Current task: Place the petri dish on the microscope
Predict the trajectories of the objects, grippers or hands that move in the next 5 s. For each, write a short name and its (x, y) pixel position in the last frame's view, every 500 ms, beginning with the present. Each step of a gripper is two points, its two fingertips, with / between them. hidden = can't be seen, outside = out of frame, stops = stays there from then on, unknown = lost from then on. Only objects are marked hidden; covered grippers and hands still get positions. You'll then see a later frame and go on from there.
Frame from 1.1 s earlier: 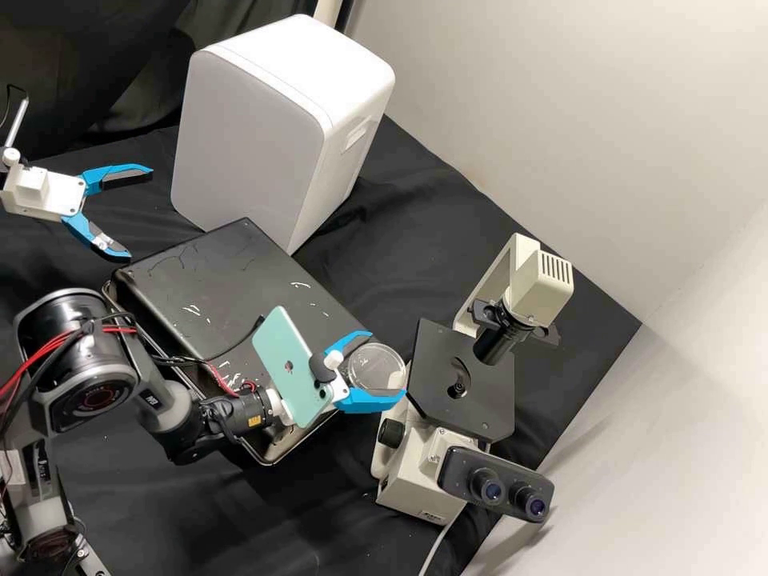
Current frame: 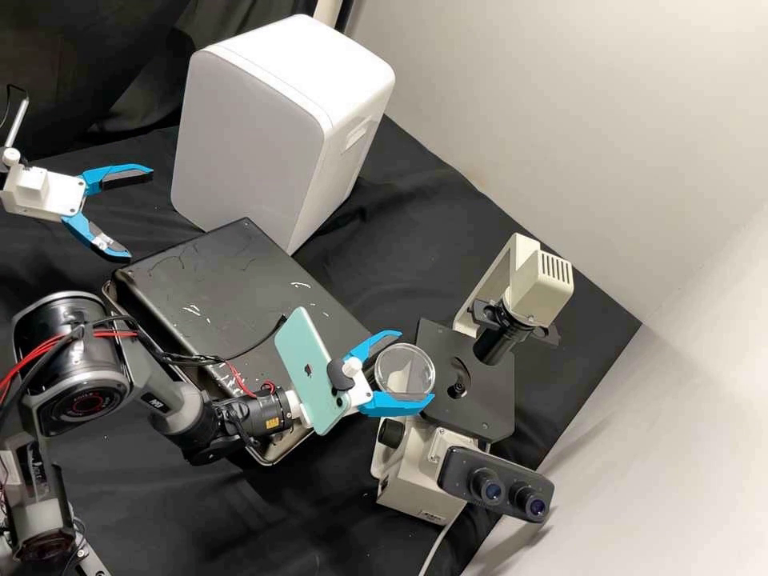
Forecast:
clear round petri dish: (404, 373) (416, 367) (426, 364) (437, 361) stops
right gripper: (402, 334)/(434, 396) (413, 329)/(445, 389) (422, 326)/(455, 385) (433, 324)/(467, 380) (438, 321)/(473, 376) (437, 321)/(473, 375) (433, 318)/(474, 376) (426, 314)/(477, 384) (419, 319)/(473, 399) (413, 324)/(466, 408) (408, 332)/(459, 415)

